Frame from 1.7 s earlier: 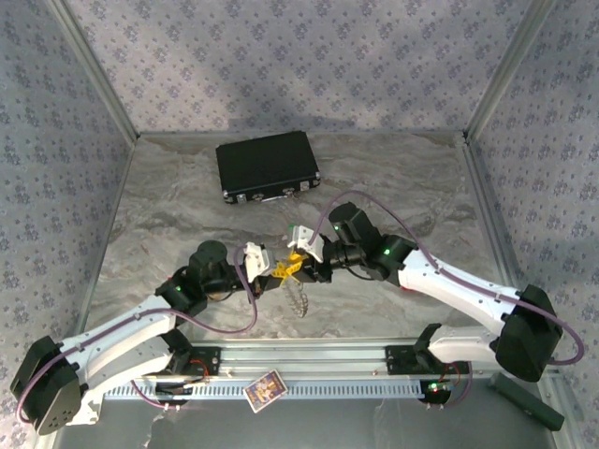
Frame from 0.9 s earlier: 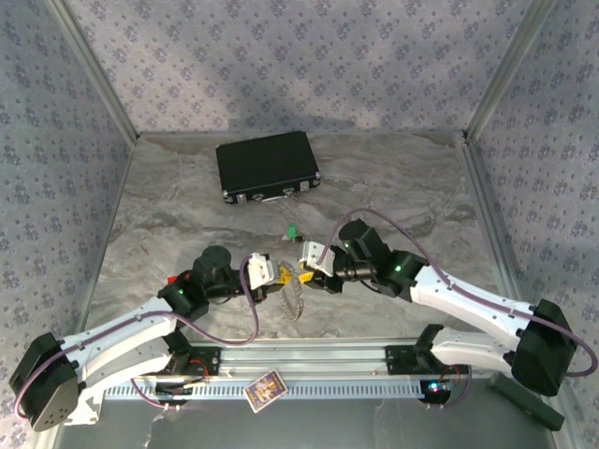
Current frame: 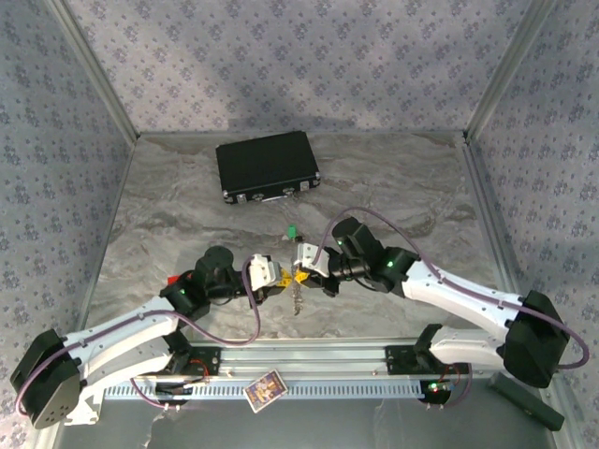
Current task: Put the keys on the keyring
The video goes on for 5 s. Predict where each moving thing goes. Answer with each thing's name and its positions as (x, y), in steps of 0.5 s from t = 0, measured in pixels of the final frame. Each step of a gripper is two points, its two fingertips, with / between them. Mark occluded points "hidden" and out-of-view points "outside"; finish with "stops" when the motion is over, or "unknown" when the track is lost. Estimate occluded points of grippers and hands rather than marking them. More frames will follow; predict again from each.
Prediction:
large metal keyring holder: (296, 290) (292, 295) (291, 290) (287, 286) (271, 275) (267, 276) (264, 277) (263, 277) (265, 278) (272, 279) (276, 283)
key with green tag: (293, 234) (293, 234) (293, 234) (293, 234) hidden hidden hidden hidden hidden hidden (327, 298)
robot's left gripper: (291, 278)/(291, 280) (291, 279)/(291, 281) (290, 278)/(290, 278) (283, 273)/(283, 273) (262, 261)/(262, 262) (256, 261)/(256, 261) (255, 262)/(255, 262) (255, 262)/(255, 262) (257, 263)/(257, 263) (264, 266)/(264, 266) (270, 271)/(270, 271)
robot's right gripper: (296, 278)/(296, 278) (294, 279)/(294, 279) (309, 256)/(314, 246) (323, 237)/(331, 235) (289, 234)/(299, 231) (292, 244)/(300, 237) (293, 237)/(298, 233) (297, 236)/(297, 235) (300, 241)/(301, 241) (322, 273)/(322, 272) (332, 297)/(332, 297)

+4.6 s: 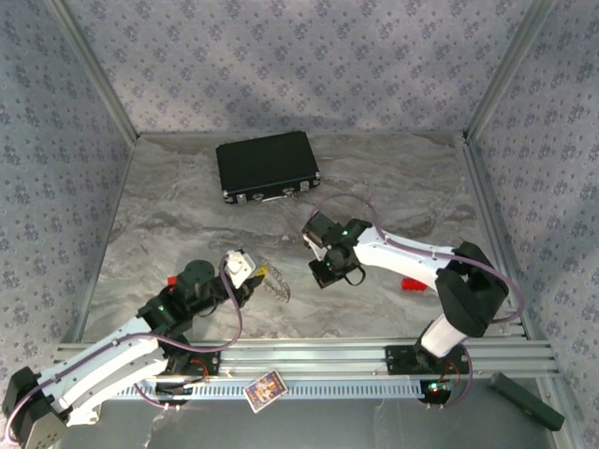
key with green tag: hidden (327, 298) (324, 292) (321, 285) (319, 282) (319, 281) (319, 276) (319, 272) (316, 258) (291, 270) (291, 273)
robot's left gripper: (266, 268)/(266, 268) (270, 271)/(270, 271) (272, 272)/(272, 272) (273, 270)/(273, 270) (273, 271)/(273, 271) (274, 271)/(274, 272) (274, 272)/(274, 272) (274, 272)/(274, 272) (274, 270)/(274, 270) (277, 268)/(277, 268) (280, 265)/(280, 265)
robot's right gripper: (323, 279)/(324, 279) (334, 296)/(334, 296) (331, 284)/(331, 284) (326, 280)/(327, 280) (321, 278)/(328, 277) (322, 276)/(324, 275) (322, 276)/(324, 276) (323, 274)/(324, 274) (316, 253)/(316, 253) (293, 260)/(293, 260) (285, 263)/(286, 263)

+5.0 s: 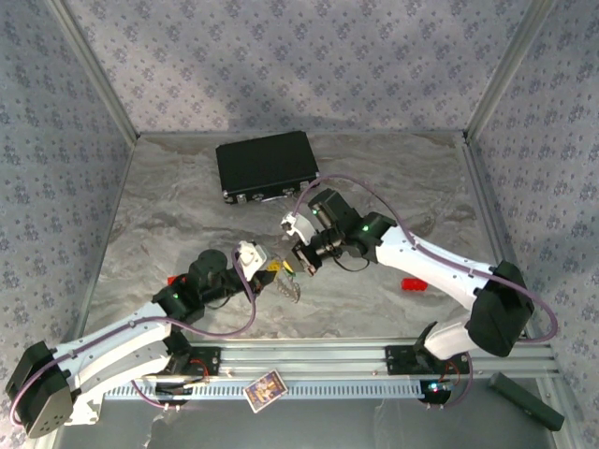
large metal keyring holder: (285, 280) (285, 280) (286, 280) (287, 282) (293, 288) (295, 290) (296, 286) stops
key with green tag: (291, 273) (290, 272) (291, 266) (300, 263) (300, 266) hidden hidden hidden (330, 284) stops
robot's left gripper: (280, 265)/(280, 265) (280, 266)/(280, 266) (281, 267)/(281, 267) (284, 269)/(284, 269) (292, 274)/(292, 274) (296, 274)/(296, 274) (293, 273)/(293, 273) stops
robot's right gripper: (285, 263)/(286, 263) (285, 260)/(285, 260) (285, 255)/(285, 255) (298, 250)/(298, 250) (298, 262)/(298, 262) (297, 270)/(297, 270) (314, 258)/(315, 257) (340, 280)/(340, 280) (336, 275)/(336, 275) stops

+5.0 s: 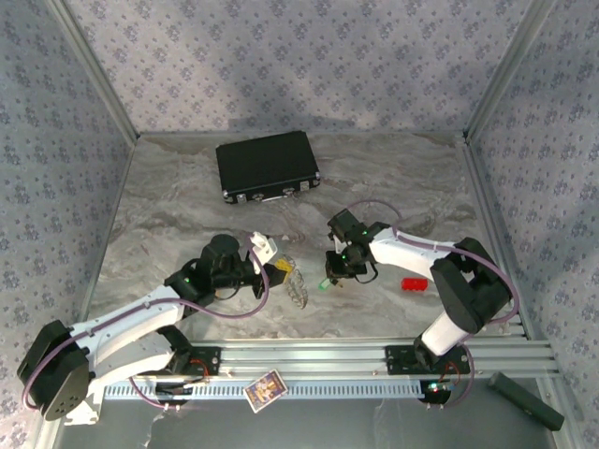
key with green tag: (329, 283) (329, 283) (329, 283) (329, 283) (327, 275) (320, 259) (307, 267) (301, 269) (298, 270) (297, 271) hidden
robot's right gripper: (331, 275)/(335, 274) (330, 274)/(333, 274) (331, 274)/(333, 274) (331, 274)/(333, 274) (330, 263)/(331, 263) (322, 250)/(322, 250) (307, 263)/(307, 262) (302, 261)/(302, 261) (298, 263)/(298, 263) (299, 266)/(299, 266) (299, 271)/(299, 270)

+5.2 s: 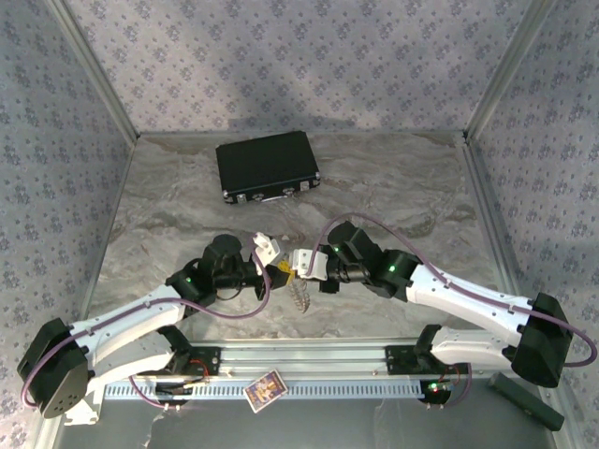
robot's right gripper: (299, 271)/(299, 271) (301, 280)/(301, 269) (309, 269)/(310, 259) (301, 276)/(301, 268) (299, 272)/(299, 270) (299, 274)/(299, 273) (301, 279)/(301, 278) (301, 280)/(301, 280) (303, 283)/(304, 273) (302, 281)/(302, 273) (299, 277)/(299, 276)

